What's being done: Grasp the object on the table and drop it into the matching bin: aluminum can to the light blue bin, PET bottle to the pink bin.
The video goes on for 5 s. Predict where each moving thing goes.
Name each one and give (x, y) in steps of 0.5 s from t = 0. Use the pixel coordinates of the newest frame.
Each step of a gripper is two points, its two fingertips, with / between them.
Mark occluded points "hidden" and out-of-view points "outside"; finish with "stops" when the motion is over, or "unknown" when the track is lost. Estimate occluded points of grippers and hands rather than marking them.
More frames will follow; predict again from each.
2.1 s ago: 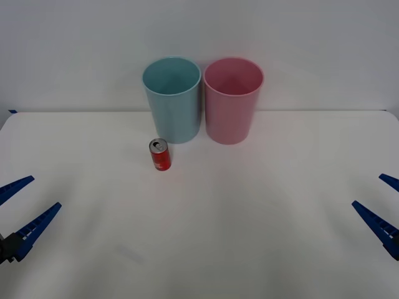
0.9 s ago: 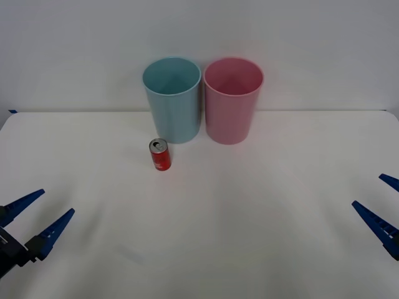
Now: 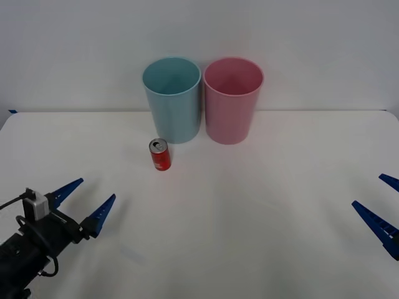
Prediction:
red aluminum can: (160, 154) (160, 154) (160, 154) (160, 154) (160, 154) (160, 154) (160, 154) (156, 152) (152, 153) (130, 147) (112, 134)
robot's left gripper: (111, 196)/(82, 181) (131, 180)/(104, 167) (148, 169)/(120, 156) (162, 166)/(133, 155) (168, 162)/(139, 151) (172, 156)/(144, 146) (175, 152)/(147, 143) (166, 150)/(154, 146) (159, 149)/(157, 149) (139, 144)/(137, 143) (121, 132)/(119, 131)

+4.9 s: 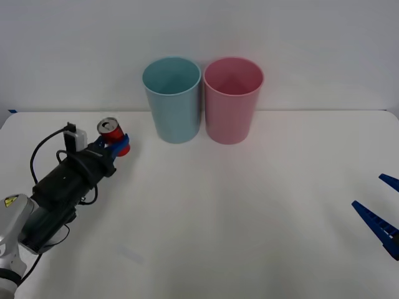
red aluminum can: (113, 136) (100, 120) (95, 100) (98, 74) (115, 56) (141, 43) hidden hidden hidden hidden hidden
robot's left gripper: (123, 134)/(121, 133) (110, 117)/(108, 116) (107, 96)/(105, 96) (108, 72)/(106, 71) (122, 47)/(119, 47) (150, 40)/(148, 39) (169, 34)/(167, 33) (177, 35)/(162, 31) (183, 38)/(153, 30) (164, 44)/(134, 37) (131, 62)/(102, 53)

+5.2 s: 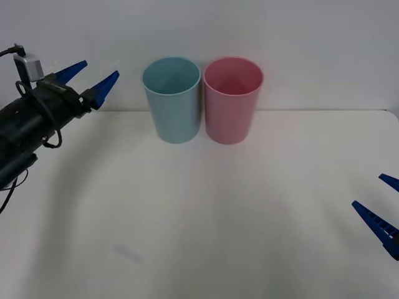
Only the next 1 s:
robot's left gripper: (115, 72)/(86, 62) (75, 109)/(46, 94) (41, 154)/(7, 131)

